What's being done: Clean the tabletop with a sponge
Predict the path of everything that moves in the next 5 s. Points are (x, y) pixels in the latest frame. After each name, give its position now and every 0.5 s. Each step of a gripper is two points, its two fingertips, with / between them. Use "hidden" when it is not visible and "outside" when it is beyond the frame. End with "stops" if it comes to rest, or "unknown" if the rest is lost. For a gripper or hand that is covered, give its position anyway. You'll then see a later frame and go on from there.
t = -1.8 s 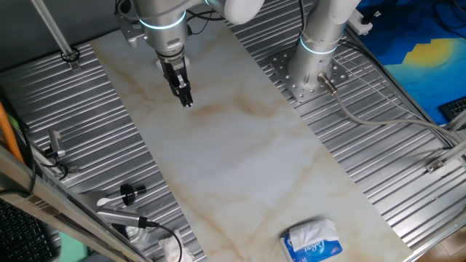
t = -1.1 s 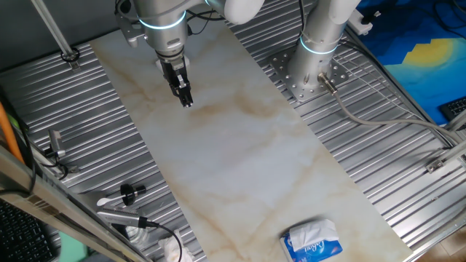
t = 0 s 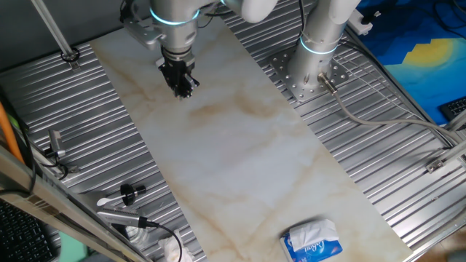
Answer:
gripper: (183, 98)/(177, 94) (180, 97)/(180, 97) (180, 96)/(180, 96) (178, 97)/(178, 97) (179, 96)/(179, 96) (169, 84)/(169, 84) (162, 72)/(162, 72) (162, 69)/(162, 69) stops

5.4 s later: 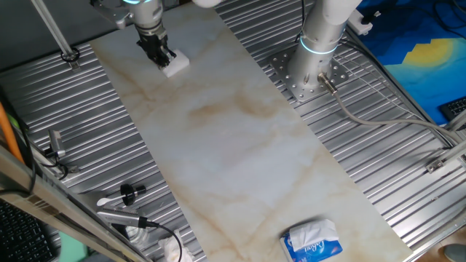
gripper: (162, 68)/(162, 68) (161, 67)/(161, 67) (158, 55)/(157, 54) (162, 54)/(154, 49) (165, 60)/(155, 55) (168, 61)/(152, 51) (168, 64)/(154, 53) stops

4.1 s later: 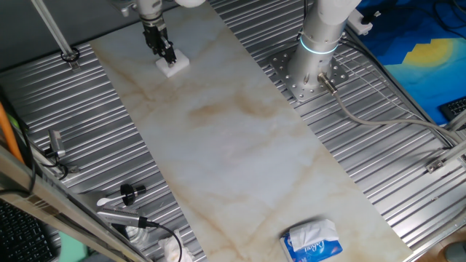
gripper: (171, 66)/(157, 54) (171, 66)/(157, 55) (171, 66)/(157, 55) (172, 67)/(158, 56) (174, 70)/(160, 59) (175, 68)/(161, 58) (176, 69)/(162, 58) (175, 69)/(164, 61) (171, 66)/(168, 64) stops

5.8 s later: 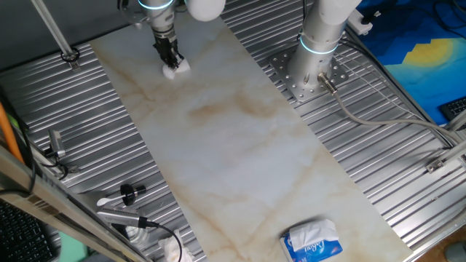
white sponge: (175, 68) (178, 74) (181, 81) (181, 83) (181, 83) (181, 83) (181, 83) (183, 85) (191, 91) (197, 96) (202, 100)
gripper: (173, 71)/(172, 70) (176, 77)/(175, 76) (179, 84)/(177, 83) (178, 86)/(177, 85) (178, 86)/(177, 85) (178, 86)/(177, 85) (179, 86)/(177, 85) (181, 87)/(179, 86) (190, 94)/(188, 92) (195, 99)/(193, 98) (199, 104)/(197, 102)

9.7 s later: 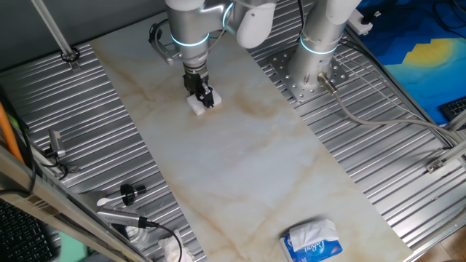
gripper: (206, 108)/(195, 97) (206, 108)/(195, 97) (206, 108)/(195, 97) (208, 108)/(195, 96) (208, 105)/(198, 95) (208, 107)/(196, 96) (209, 106)/(195, 93) (209, 104)/(195, 91) (207, 102)/(196, 91) (205, 100)/(198, 94) (203, 98)/(201, 96)

